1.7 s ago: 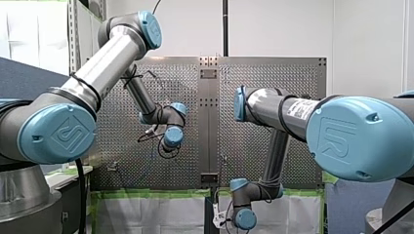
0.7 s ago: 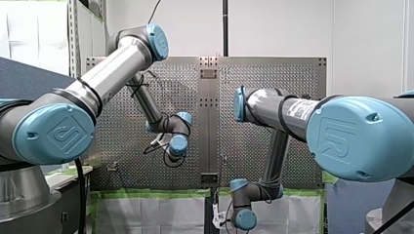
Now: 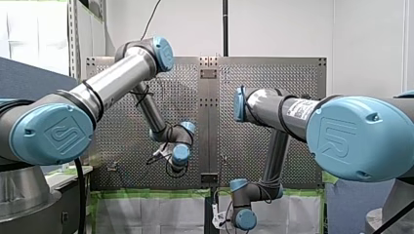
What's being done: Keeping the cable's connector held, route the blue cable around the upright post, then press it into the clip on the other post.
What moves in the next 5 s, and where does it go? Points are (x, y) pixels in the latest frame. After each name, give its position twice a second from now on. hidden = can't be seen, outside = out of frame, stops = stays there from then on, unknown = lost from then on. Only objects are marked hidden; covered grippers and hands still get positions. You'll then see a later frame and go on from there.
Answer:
thin blue cable with connector: (147, 164) (147, 164) (148, 164) (149, 164) (149, 164) (150, 163) (151, 163) (152, 163) stops
robot's left gripper: (179, 168) (183, 170) (184, 179) (183, 179) (184, 179) (187, 178) (191, 178) (194, 181) (199, 181) (205, 178) (209, 178)
robot's right gripper: (231, 217) (229, 217) (228, 217) (228, 211) (229, 202) (229, 193) (230, 188) (229, 185) (229, 177) (232, 174) (235, 170)

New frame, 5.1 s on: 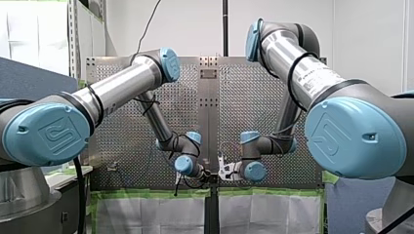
robot's left gripper: (209, 177) (208, 175) (206, 175) (206, 175) (206, 178) (210, 171) (210, 170) (210, 161) (210, 162) (214, 164) (214, 172)
robot's right gripper: (236, 168) (236, 168) (236, 168) (236, 168) (238, 168) (242, 171) (243, 174) (249, 172) (257, 169) stops

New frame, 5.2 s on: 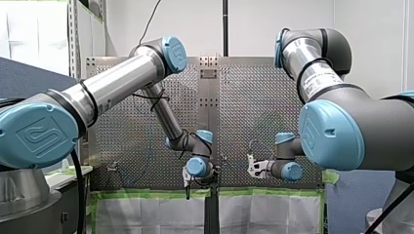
robot's left gripper: (216, 172) (216, 169) (217, 161) (216, 169) (218, 165) (222, 159) (221, 165) (220, 161) (215, 160) (214, 156) (211, 156)
robot's right gripper: (256, 166) (256, 165) (256, 165) (256, 164) (256, 162) (255, 159) (255, 160) (258, 158) (258, 154) stops

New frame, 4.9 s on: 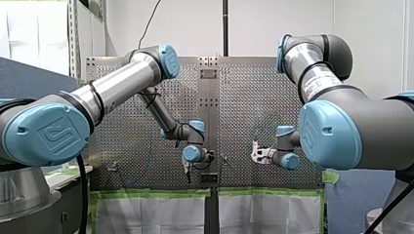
thin blue cable with connector: (156, 153) (156, 153) (157, 154) (159, 155) (160, 155) (160, 156) (160, 156) (161, 157) (163, 158) stops
robot's left gripper: (212, 156) (211, 160) (211, 164) (216, 164) (221, 160) (221, 162) (221, 162) (221, 159) (219, 147) (214, 141) (206, 136)

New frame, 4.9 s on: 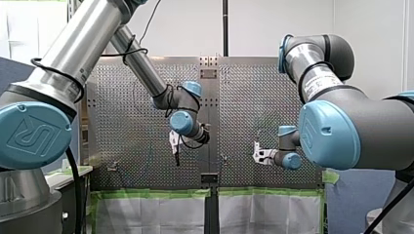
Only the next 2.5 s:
robot's left gripper: (207, 137) (200, 133) stops

